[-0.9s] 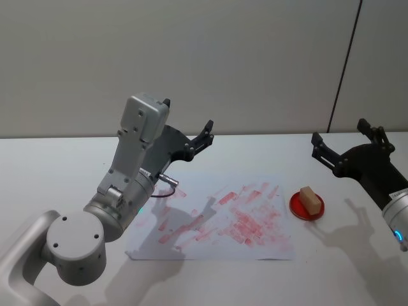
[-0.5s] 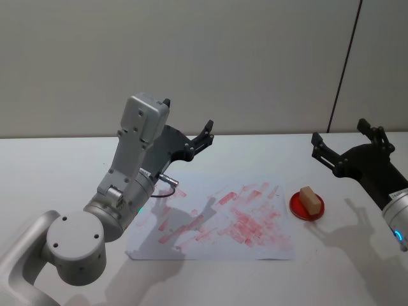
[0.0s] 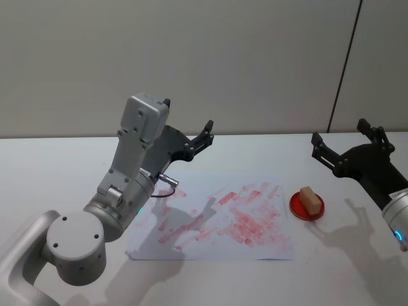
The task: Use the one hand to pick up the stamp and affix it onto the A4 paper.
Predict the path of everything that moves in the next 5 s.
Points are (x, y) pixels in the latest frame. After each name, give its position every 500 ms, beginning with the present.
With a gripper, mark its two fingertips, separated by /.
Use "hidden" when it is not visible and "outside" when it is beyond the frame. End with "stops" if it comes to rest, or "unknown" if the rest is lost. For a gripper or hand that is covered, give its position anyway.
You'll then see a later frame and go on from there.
wooden block stamp: (310, 200) (310, 200) (310, 200) (310, 200) (310, 200) (310, 200) (310, 200) (310, 197) (302, 179) (285, 174) (253, 190)
robot's right gripper: (317, 137)/(360, 124) (317, 141)/(360, 128) (316, 166)/(357, 154) (304, 184)/(343, 171) (295, 192)/(331, 178) (293, 198)/(329, 184) (297, 198)/(322, 187) (306, 195)/(315, 192) (304, 184)/(312, 180) (275, 154)/(284, 150) (241, 176)/(249, 171)

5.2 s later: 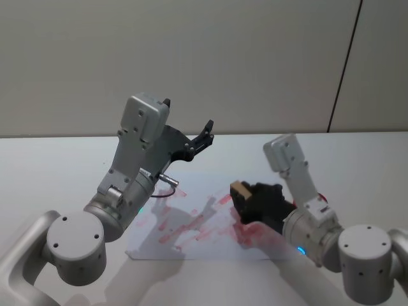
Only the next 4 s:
wooden block stamp: (241, 196) (237, 215) (237, 214) (243, 181) (287, 162) (313, 177) (318, 189) (315, 193) (312, 196)
robot's right gripper: (235, 190)/(242, 186) (232, 212)/(239, 207) (231, 211)/(239, 206) (236, 177)/(244, 173) (282, 154)/(290, 151) (309, 173)/(318, 170) (312, 186)/(320, 182) (305, 191)/(314, 186) (295, 195)/(319, 183)

